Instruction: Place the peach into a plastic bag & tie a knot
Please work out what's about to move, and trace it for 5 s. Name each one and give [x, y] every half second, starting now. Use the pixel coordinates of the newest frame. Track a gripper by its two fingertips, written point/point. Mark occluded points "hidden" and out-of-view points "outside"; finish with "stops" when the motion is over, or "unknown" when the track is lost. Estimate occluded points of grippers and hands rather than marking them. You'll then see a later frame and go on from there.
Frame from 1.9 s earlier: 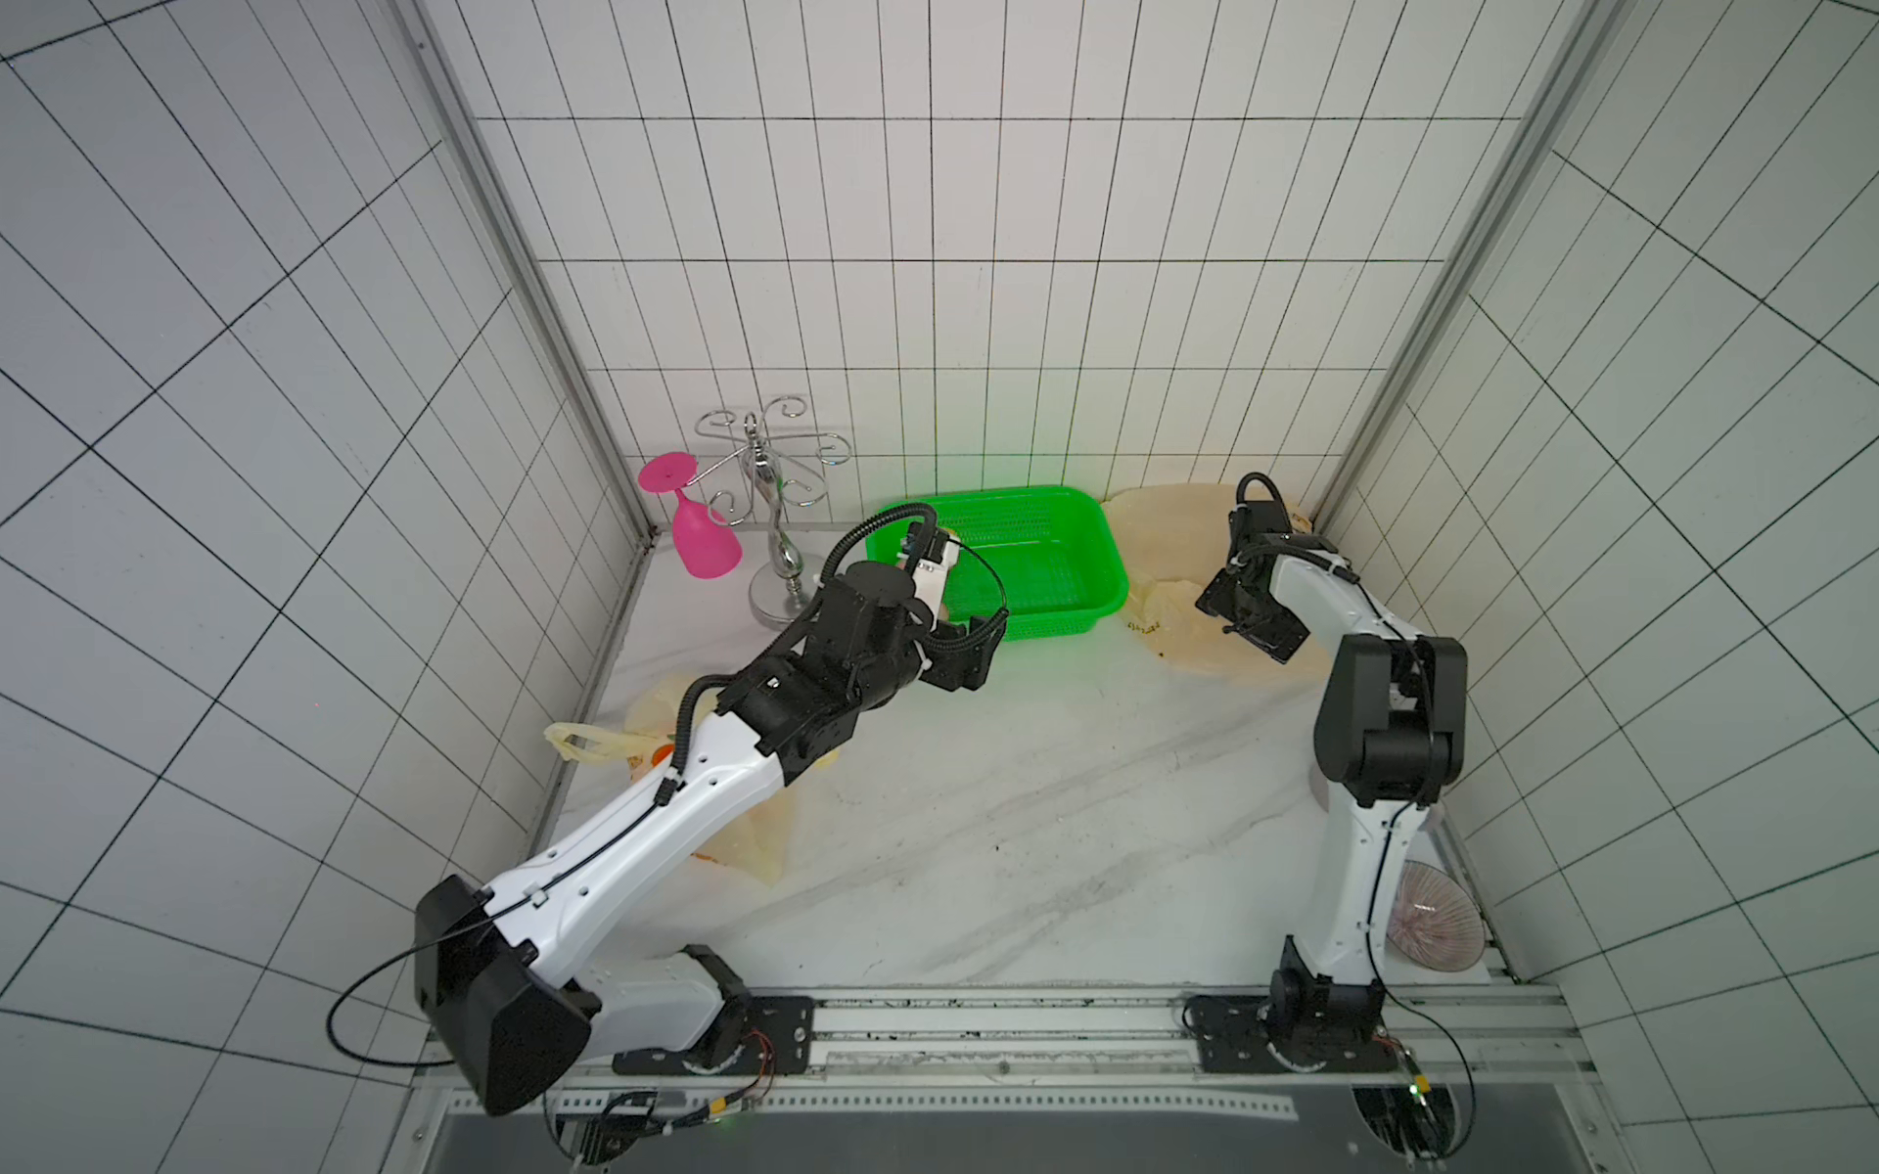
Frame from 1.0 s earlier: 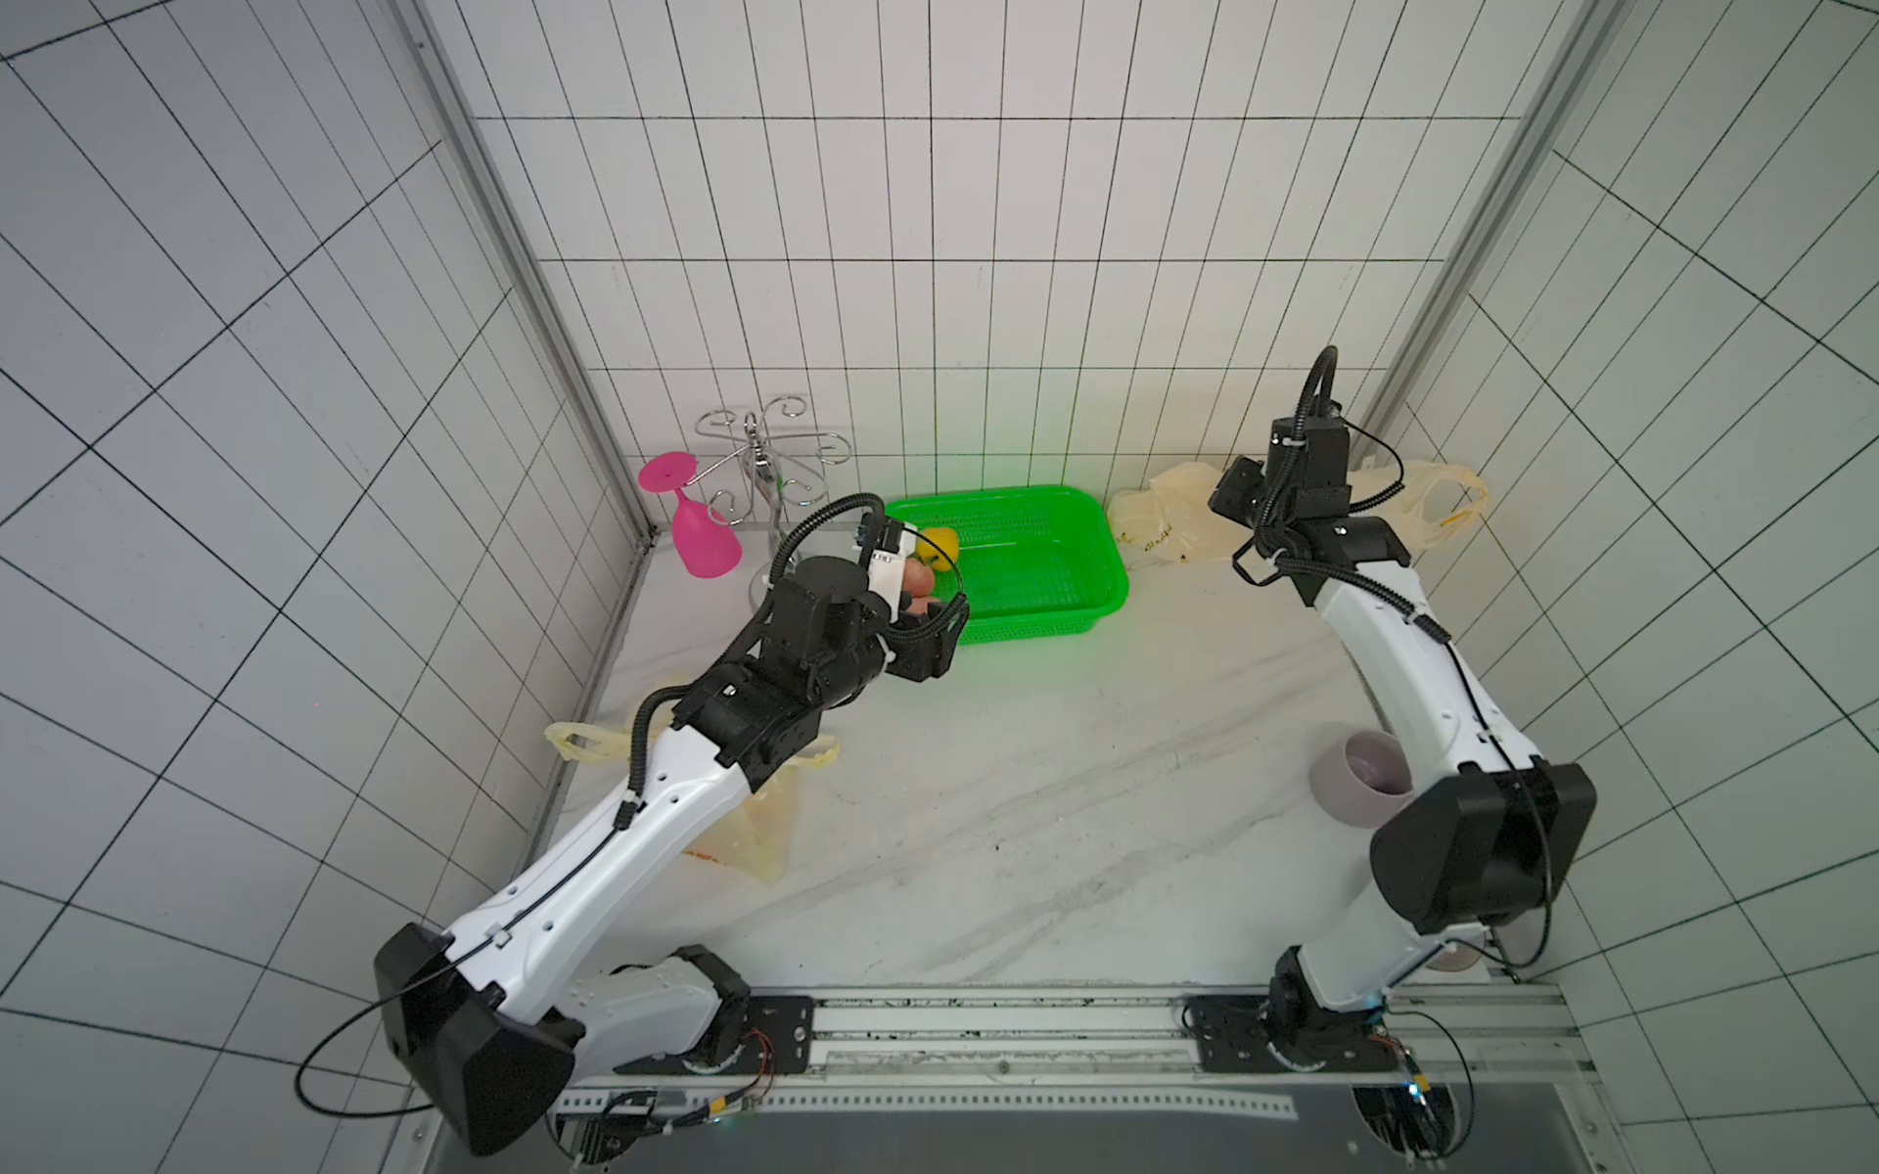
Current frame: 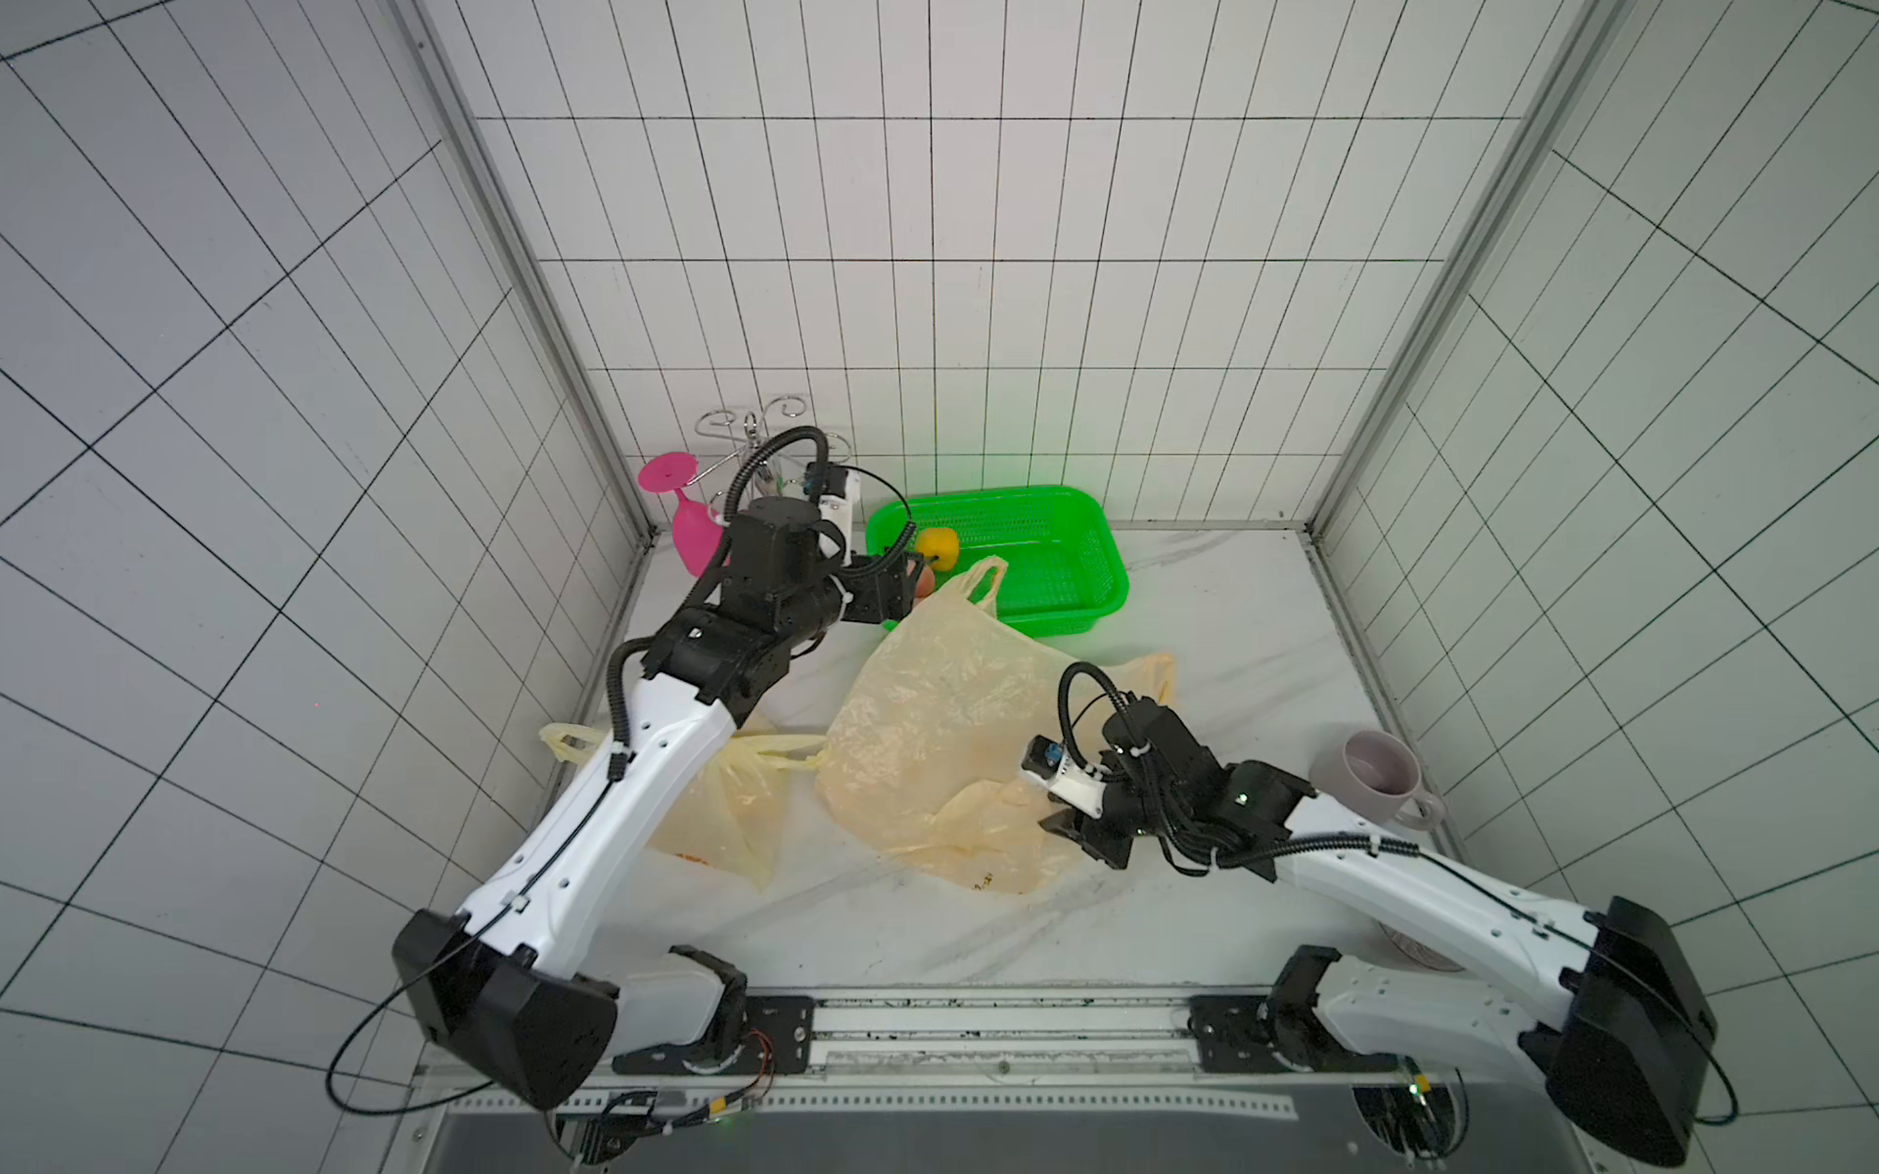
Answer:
beige plastic bag: [960, 737] [966, 751] [975, 757] [975, 760] [954, 793] [928, 834] [916, 821] [915, 810] [915, 764] [947, 696] [972, 709]
pink peach with leaf: hidden hidden hidden [922, 610] [922, 610] [922, 610] [923, 615] [932, 606] [970, 531] [1019, 565] [1025, 588]
knotted yellowish bag: [699, 775] [699, 775] [699, 775] [699, 775] [685, 777] [669, 780] stops
robot's left gripper: [858, 558]/[920, 561] [965, 554]/[1024, 581] [975, 583]/[1020, 607] [981, 595]/[1012, 610] [939, 600]/[946, 601] [886, 665]/[892, 664] [871, 656]/[877, 654] [876, 644]/[881, 642] [893, 589]/[899, 589] [935, 551]/[941, 554] [957, 577]/[963, 581]
robot's right gripper: [1044, 826]/[1051, 801] [1087, 741]/[1117, 727] [1098, 731]/[1130, 724] [1096, 730]/[1127, 725] [1081, 606]/[1115, 616] [964, 533]/[1014, 536] [917, 595]/[964, 593] [918, 631]/[957, 627] [953, 512]/[985, 514] [993, 567]/[1024, 567] [1004, 585]/[1037, 589]

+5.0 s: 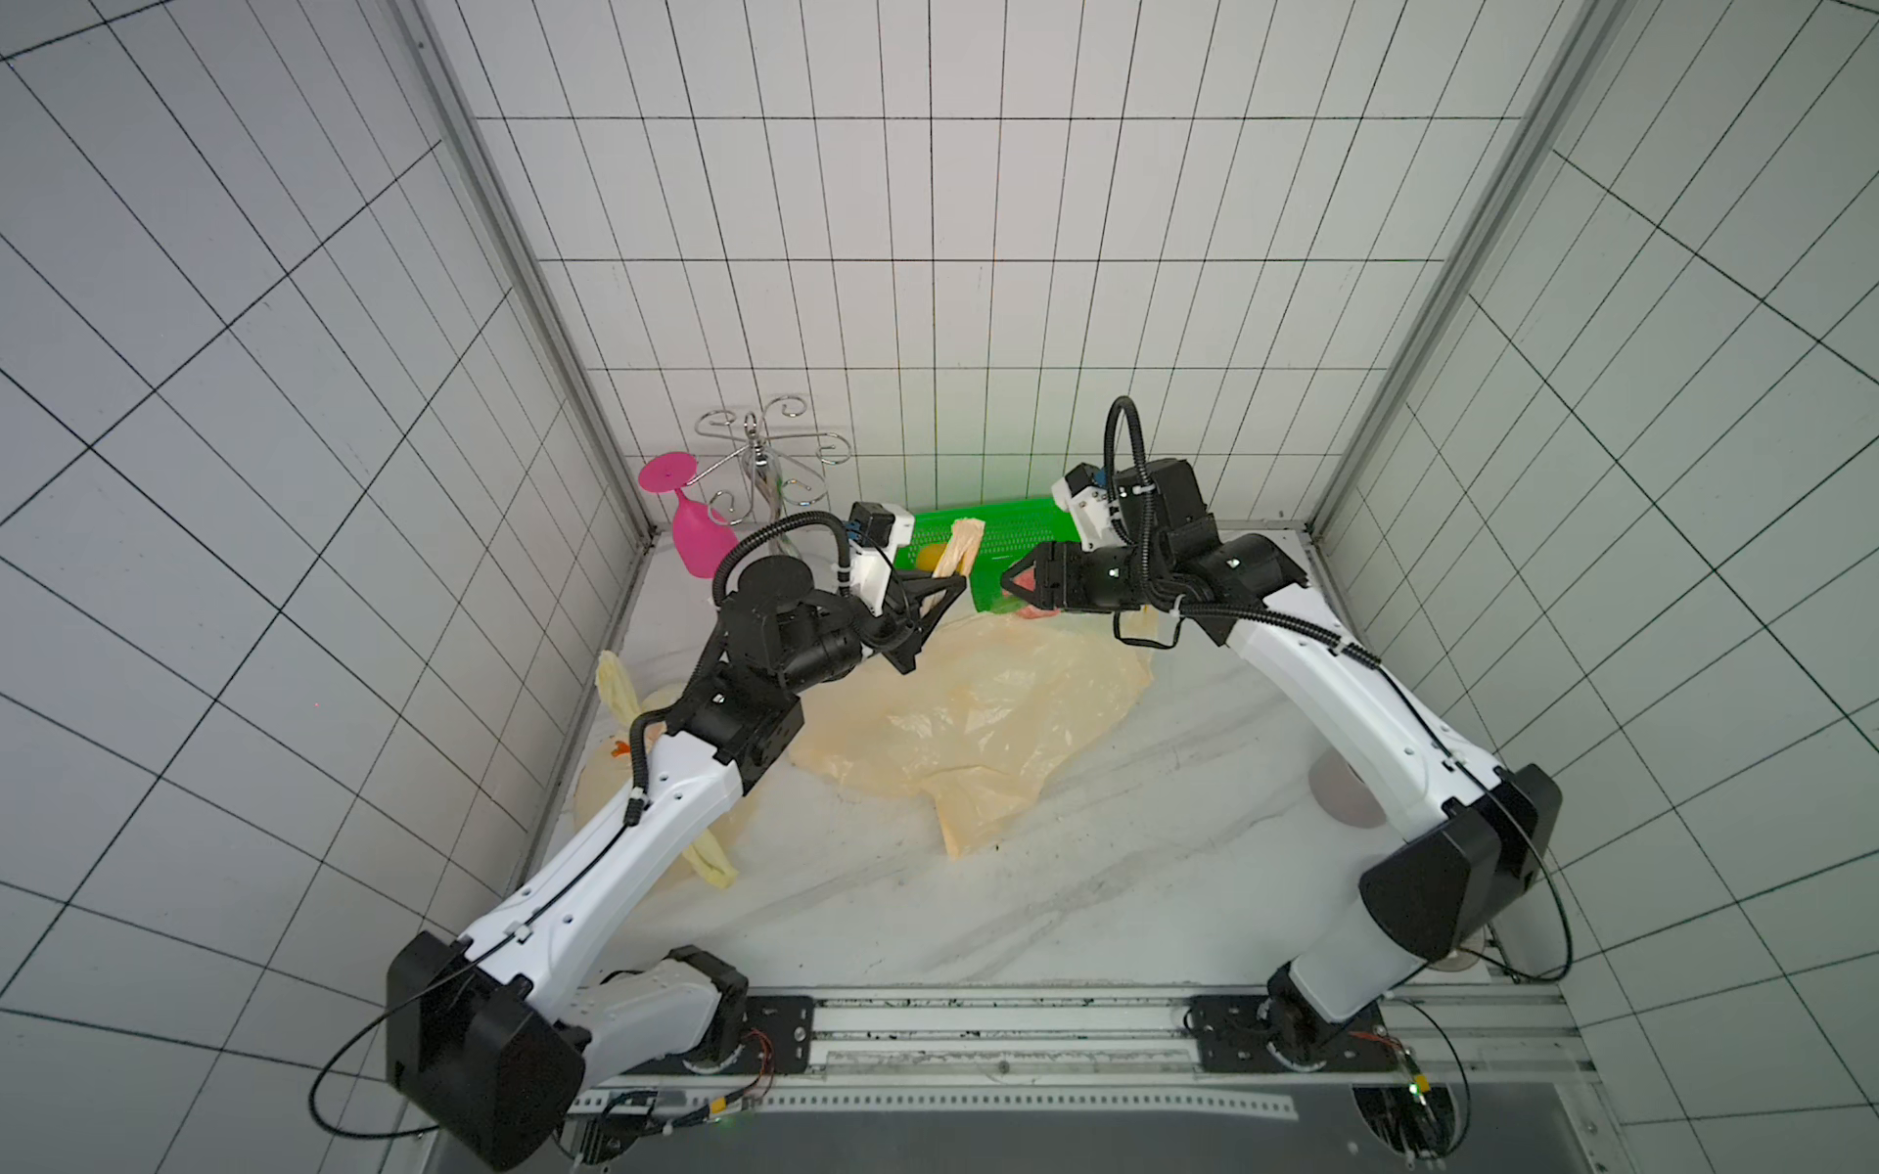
beige plastic bag: [972, 707] [980, 727] [968, 756] [963, 769] [946, 769] [929, 769] [901, 772] [888, 774] stops
green basket: [1001, 581] [1001, 581] [1001, 581] [1001, 581] [992, 579] [983, 577] [975, 575] [995, 583] [1031, 593] [1055, 599] [1069, 599]
pink peach with leaf: [1025, 584] [1026, 643] [999, 685] [978, 713] hidden hidden hidden hidden hidden hidden hidden
pink peach: hidden [916, 596] [916, 596] [916, 596] [907, 591] [898, 587] [893, 587] [910, 592] [957, 608] [1008, 632] [1016, 646]
yellow peach: [936, 564] [936, 564] [936, 564] [936, 564] [933, 560] [930, 557] [925, 558] [946, 566] [1000, 585] [1056, 611] [1077, 631]
robot's left gripper: [957, 577]/[962, 581] [956, 573]/[962, 578] [967, 623]/[971, 627] [941, 636]/[945, 638] [904, 677]/[905, 677] [885, 681]/[886, 681] [850, 665]/[850, 665] [833, 657]/[833, 657] [823, 652]/[823, 652] [839, 649]/[839, 649] [847, 645]/[848, 645]
robot's right gripper: [1003, 583]/[1036, 586] [998, 656]/[1031, 655] [955, 687]/[987, 698] [961, 713]/[1012, 719] [989, 594]/[1041, 603] [924, 577]/[974, 579] [923, 618]/[952, 616] [1036, 576]/[1049, 575] [1135, 598]/[1152, 600] [1015, 590]/[1070, 588] [1053, 619]/[1105, 614]

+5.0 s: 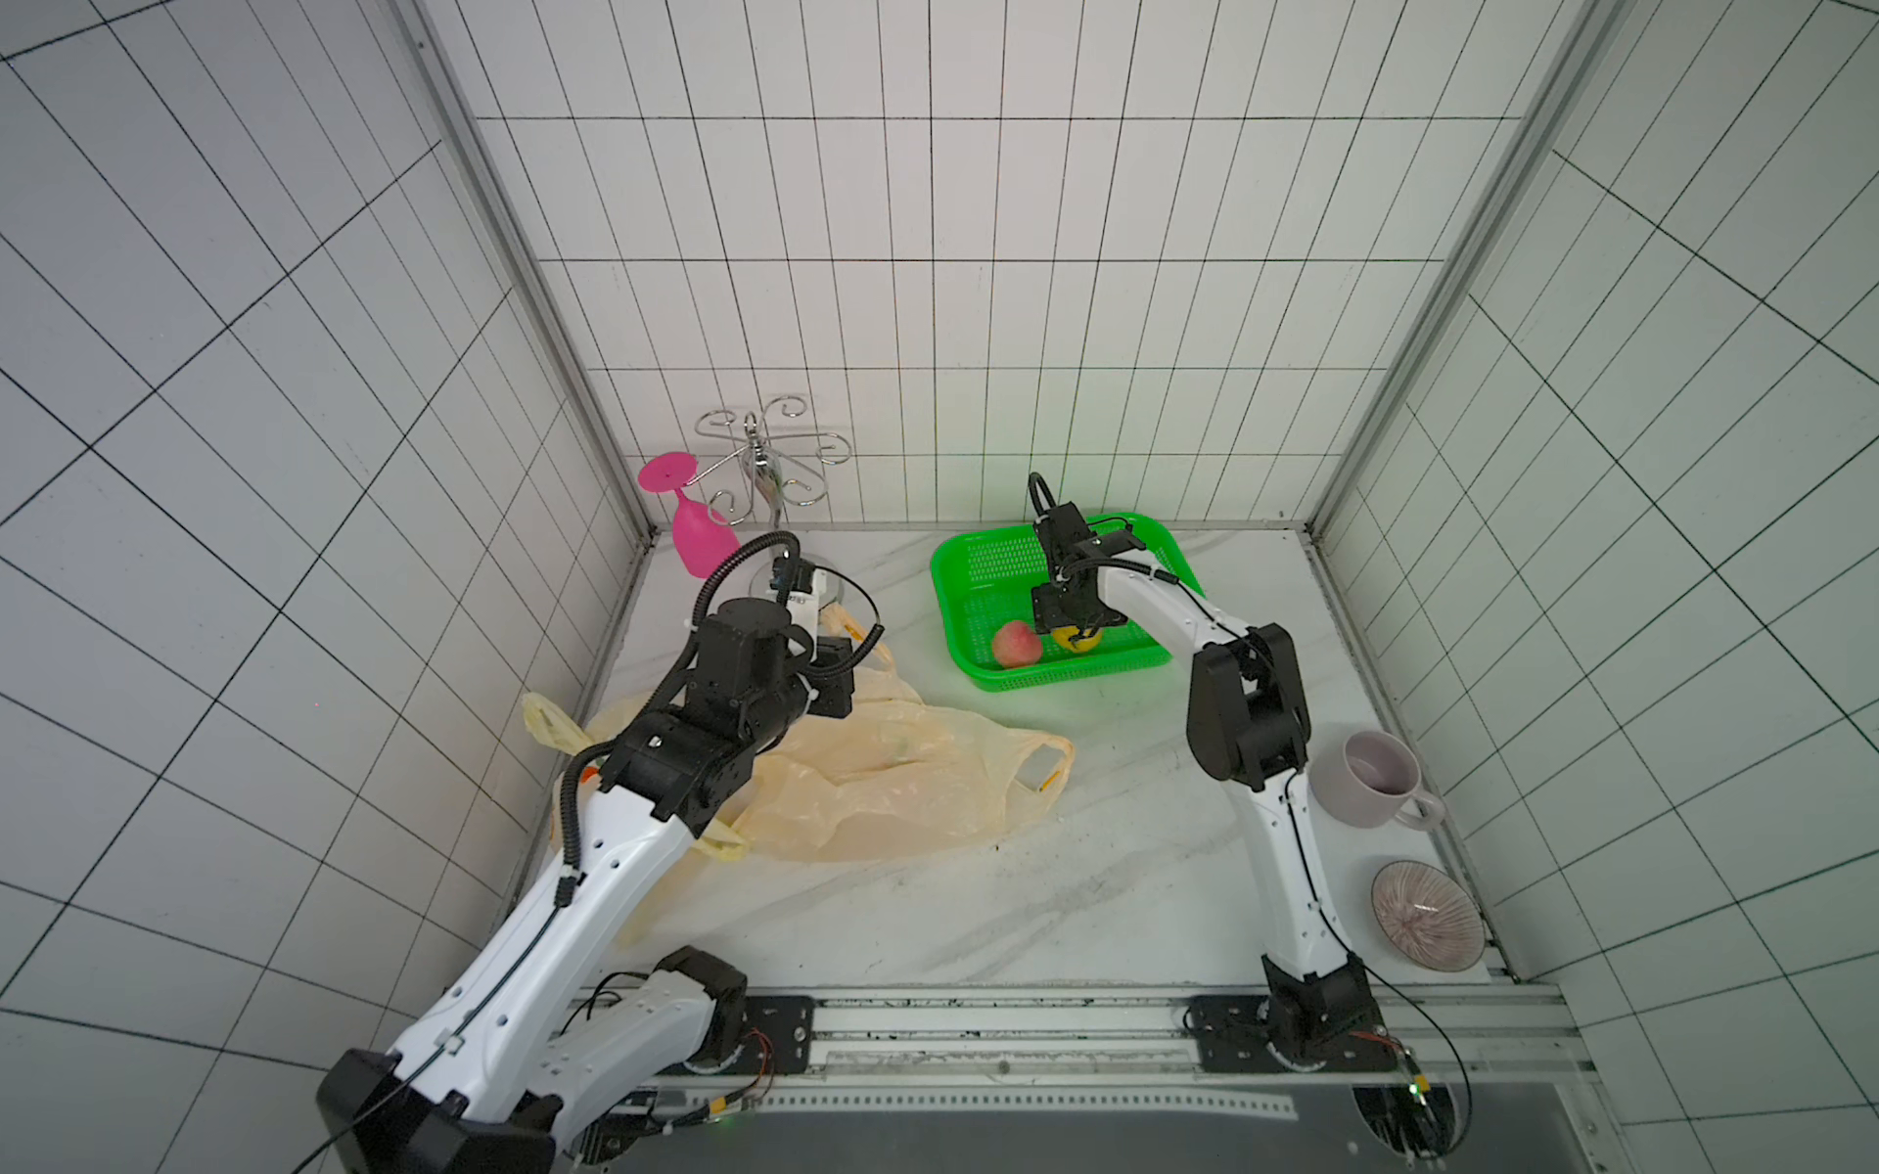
beige plastic bag: [884, 769] [879, 763] [875, 757] [846, 757] stops
pink peach: [1016, 646] hidden hidden hidden [1019, 643] [1019, 643] [1021, 651] [1003, 660] [953, 692] [925, 748] hidden
yellow peach: [1077, 631] [1036, 644] [995, 657] [902, 721] hidden hidden hidden hidden hidden hidden hidden
robot's left gripper: [847, 645]/[848, 645] [872, 633]/[872, 633] [902, 604]/[902, 604] [914, 609]/[914, 609] [910, 615]/[910, 615] [885, 608]/[885, 608] [884, 612]/[884, 612] [884, 616]/[884, 616] [894, 611]/[894, 611] [900, 614]/[900, 614] [904, 625]/[904, 625]
robot's right gripper: [1053, 619]/[1105, 614] [1052, 556]/[1093, 559] [966, 645]/[1001, 644] [865, 725]/[896, 720] [848, 733]/[882, 736] [926, 651]/[970, 653] [1003, 663]/[1056, 655] [1009, 608]/[1031, 606] [925, 708]/[949, 702] [856, 723]/[877, 720] [833, 739]/[875, 740]

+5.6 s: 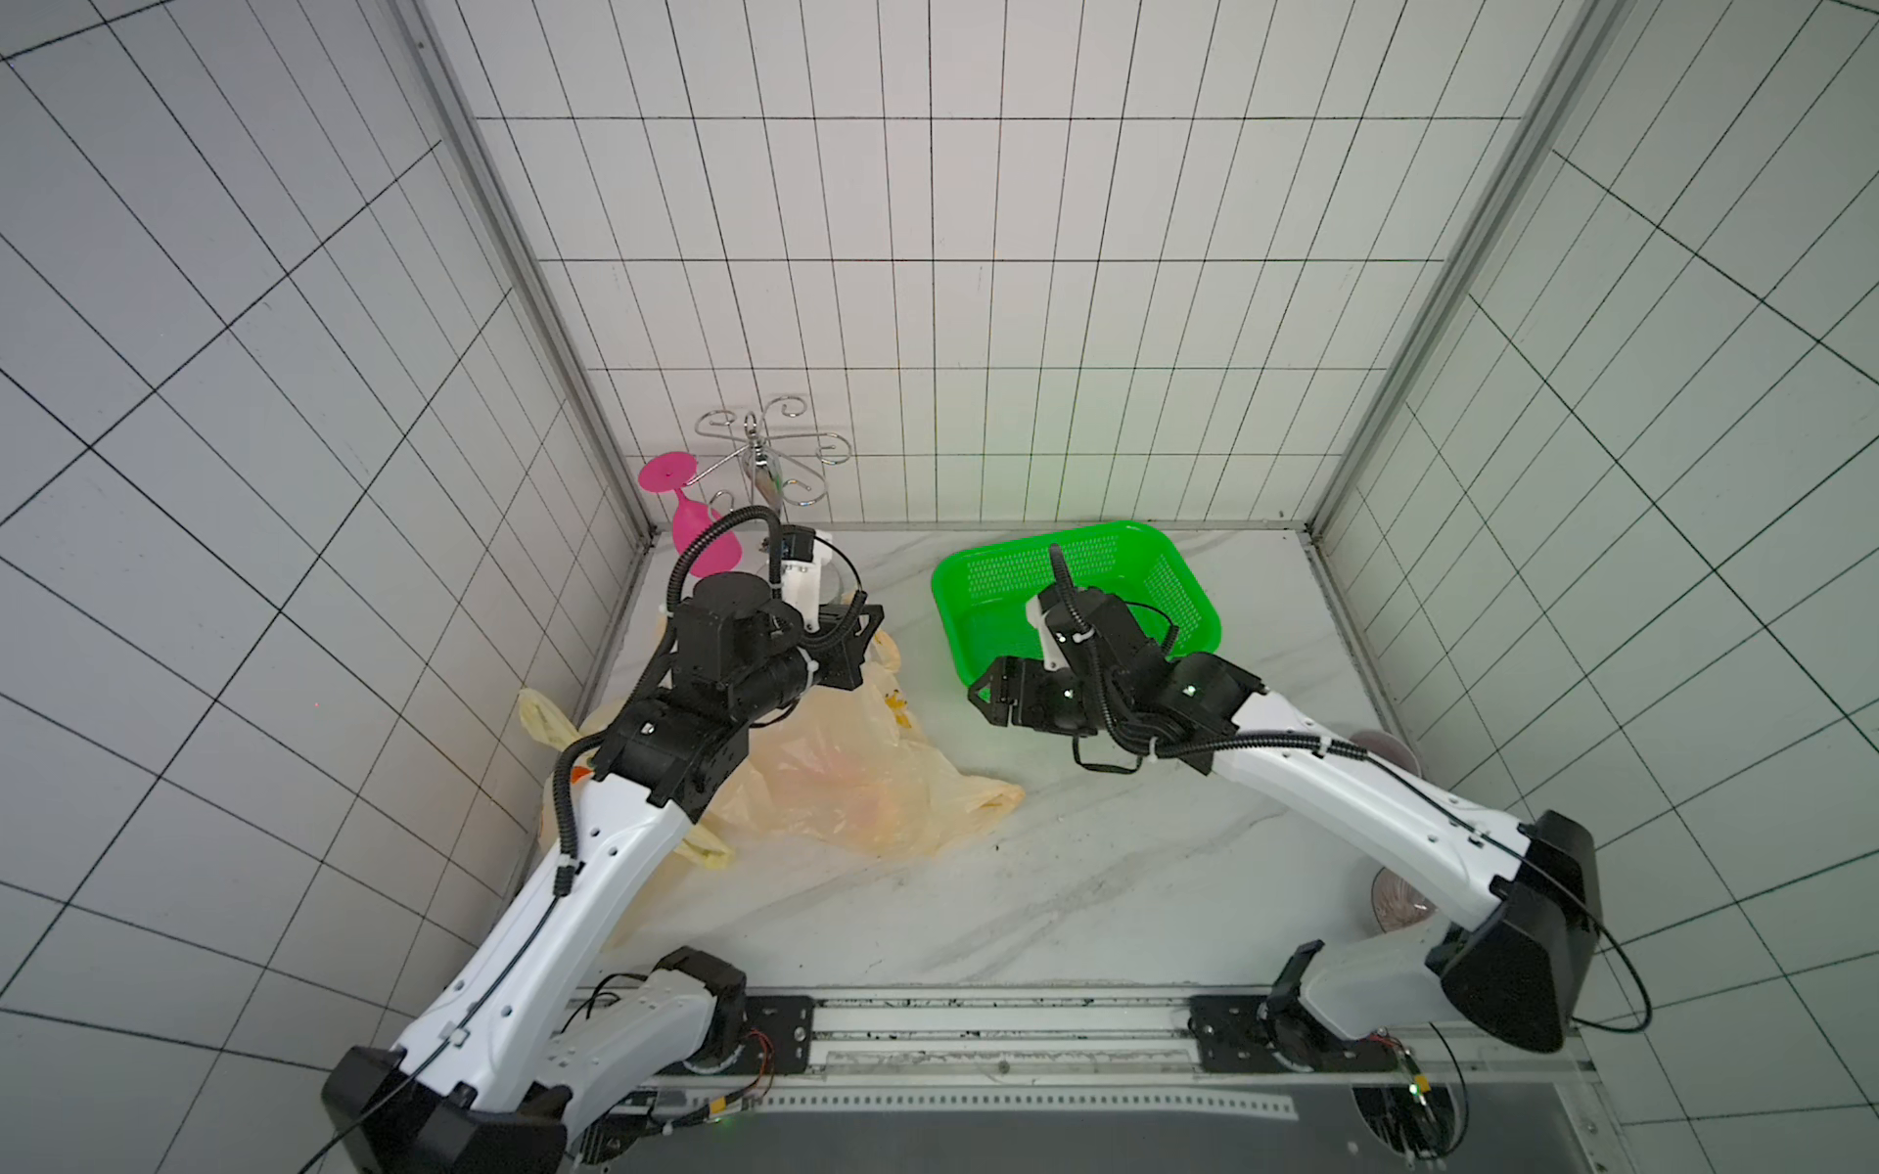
beige plastic bag: [843, 760] [841, 760] [842, 758] [930, 706] [991, 710] [1002, 732] stops
robot's left gripper: [880, 612]/[880, 612] [888, 610]/[888, 610] [895, 609]/[895, 609] [823, 541]/[823, 541] [890, 668]/[891, 668] [920, 651]/[923, 653] [946, 654]/[949, 657] [953, 654]/[956, 657] [959, 654]/[962, 657] [939, 652]/[959, 669] [957, 649]/[991, 686]
robot's right gripper: [970, 696]/[1021, 705] [992, 762]/[1031, 817] [986, 786]/[992, 801] [1126, 554]/[1126, 554] [1128, 632]/[1130, 633] [1189, 621]/[1244, 625] [1028, 603]/[1068, 597] [952, 585]/[989, 599] [935, 628]/[953, 631] [941, 614]/[942, 614] [919, 584]/[919, 584]

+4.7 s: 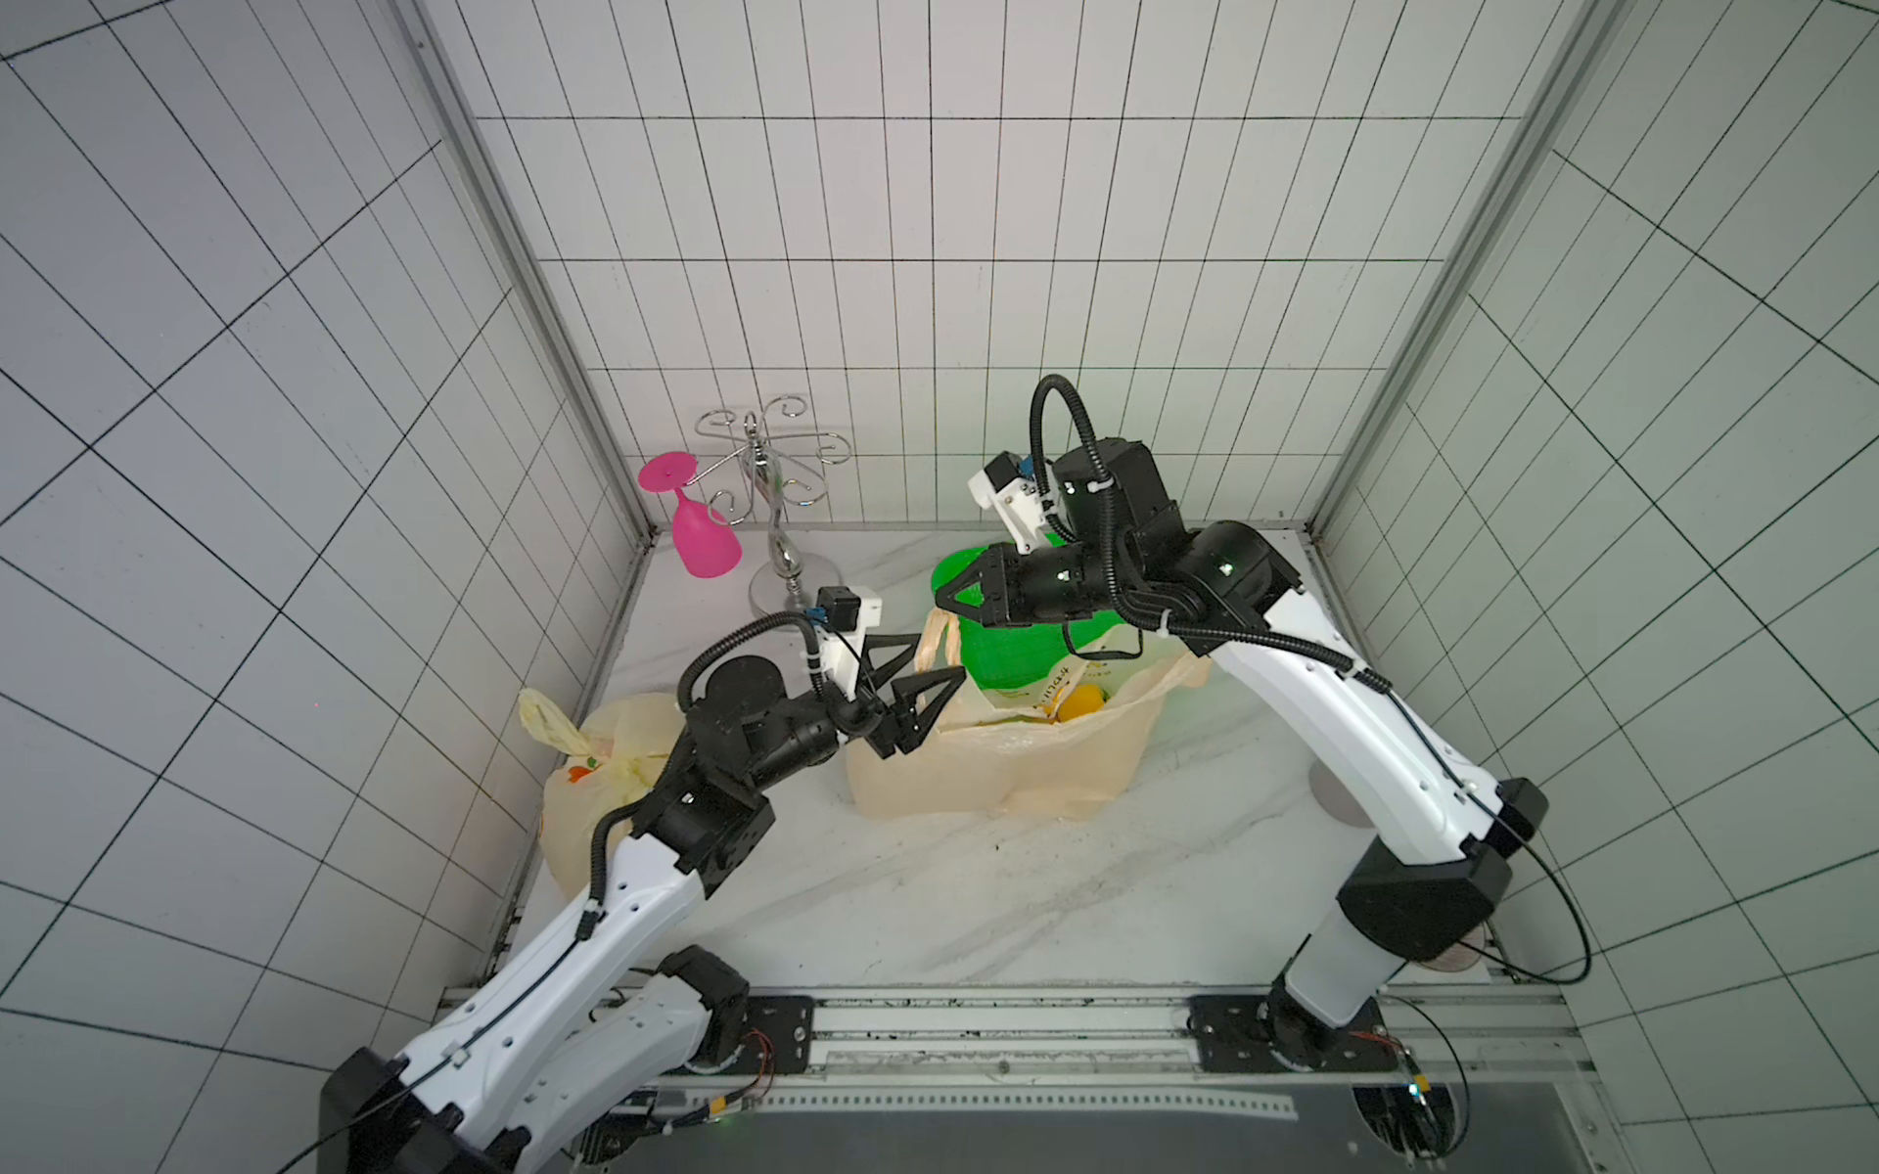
beige plastic bag: [1010, 728] [1016, 728] [1016, 728] [1002, 716] [992, 707] [989, 707] [978, 702] stops
yellow peach: [1077, 704] hidden hidden hidden hidden hidden hidden [1035, 776] [1030, 782] stops
robot's left gripper: [926, 641]/[963, 671] [958, 635]/[988, 670] [970, 629]/[981, 642] [953, 631]/[954, 631] [914, 617]/[914, 617] [907, 636]/[907, 637] [855, 637]/[855, 637] [846, 636]/[846, 636] [845, 631]/[845, 631] [850, 629]/[850, 629] [858, 619]/[858, 619]
robot's right gripper: [936, 602]/[936, 602] [918, 577]/[918, 577] [902, 577]/[902, 577] [1024, 510]/[1031, 516] [1190, 580]/[1234, 596] [1127, 554]/[1127, 555] [1102, 512]/[1105, 514] [1097, 511]/[1108, 521] [1135, 593]/[1177, 593] [1098, 547]/[1112, 553] [1067, 611]/[1081, 594]

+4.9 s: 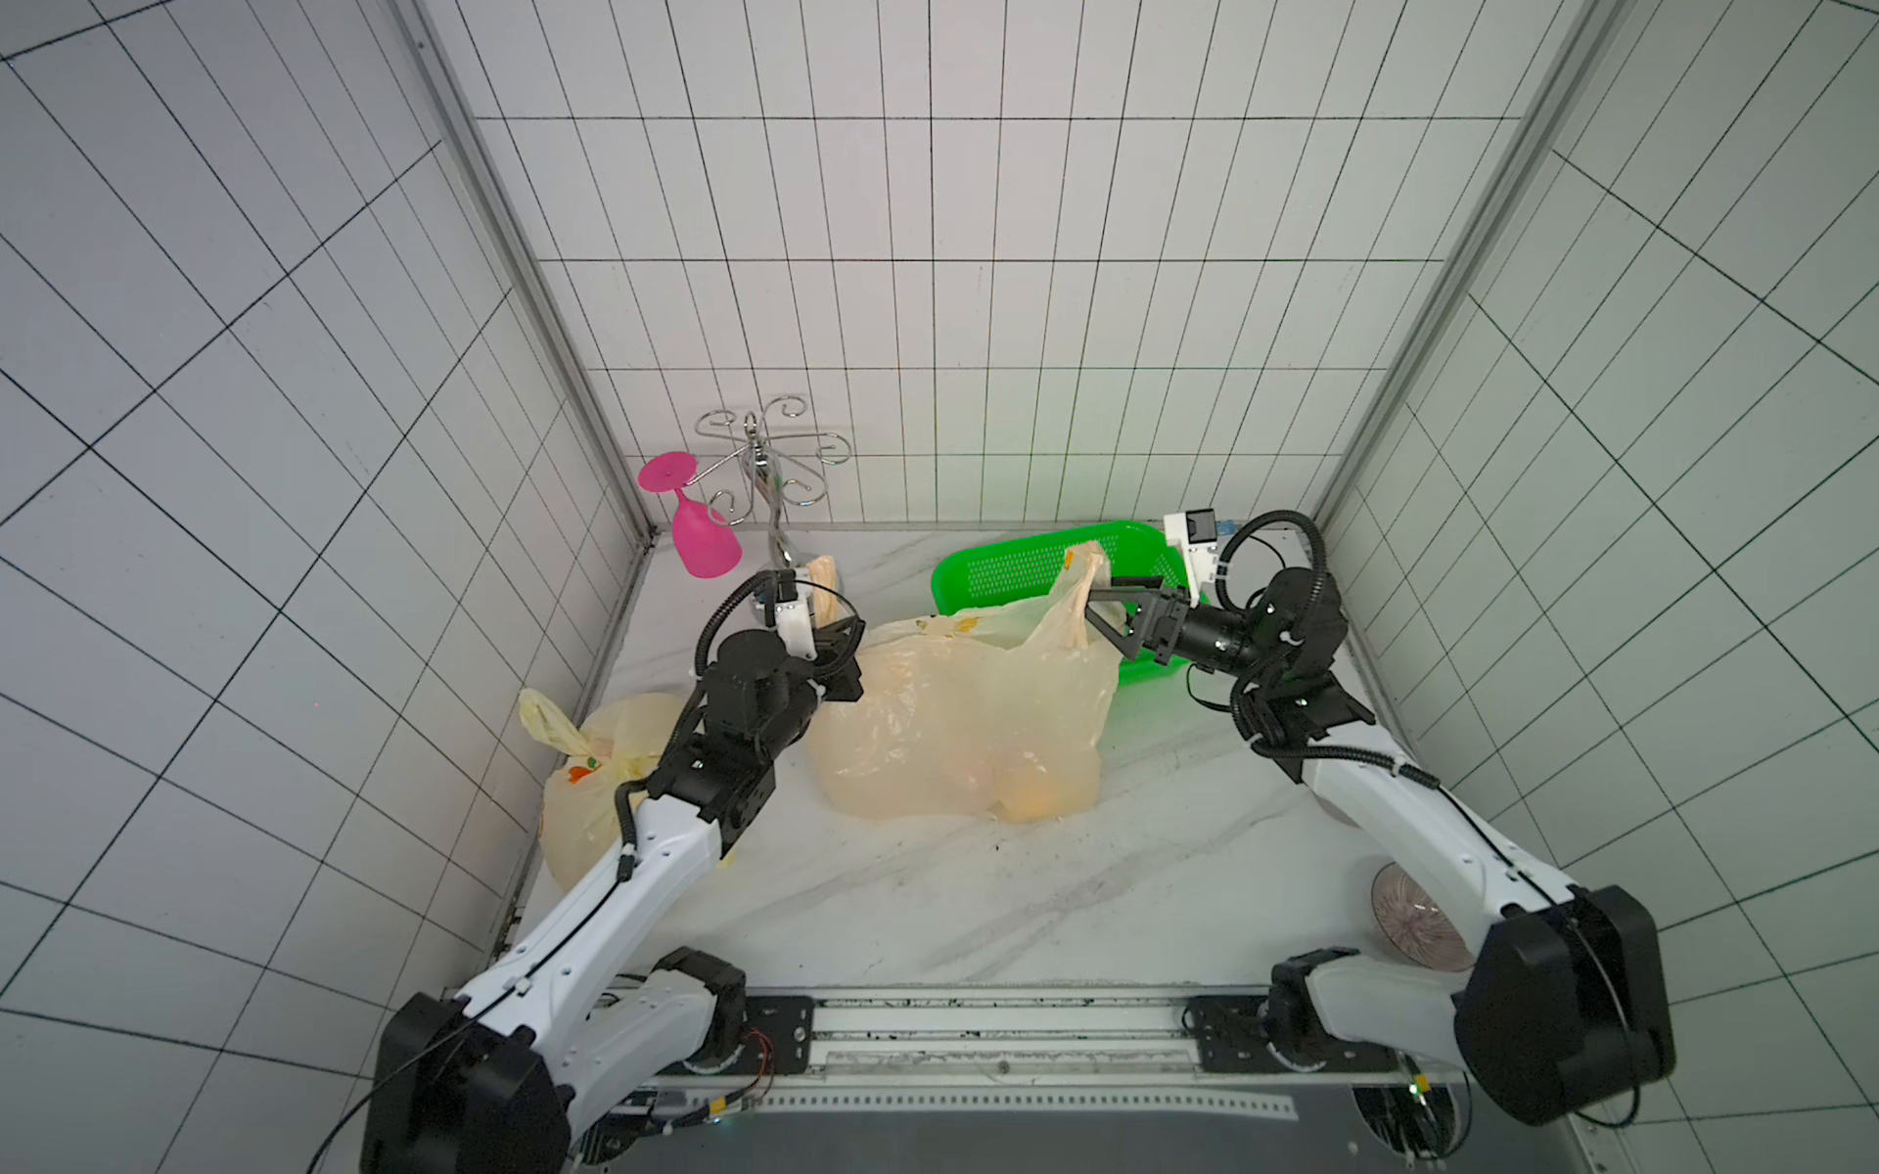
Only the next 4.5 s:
beige plastic bag: [966, 707] [960, 707] [957, 705] [951, 706] [945, 704] [940, 703] [936, 712] [943, 725] [978, 743] [986, 759]
yellow peach: [1030, 792] [1022, 797] [1013, 798] [1003, 800] [995, 801] [992, 803] [992, 808] [999, 816] [1033, 831] [1051, 837]
robot's left gripper: [856, 621]/[856, 621] [862, 605]/[862, 605] [871, 588]/[871, 588] [887, 579]/[888, 579] [893, 566]/[893, 566] [896, 571]/[897, 571] [906, 579]/[906, 579] [913, 596]/[913, 596] [954, 643]/[956, 644] [989, 685]/[996, 689]
robot's right gripper: [1072, 598]/[1084, 585] [1066, 635]/[1076, 612] [1068, 634]/[1075, 612] [1043, 663]/[1070, 623] [1035, 689]/[1070, 639] [1010, 712]/[1052, 658] [982, 708]/[1029, 649] [1006, 654]/[1006, 654] [1048, 657]/[1048, 657] [1029, 689]/[1030, 689]

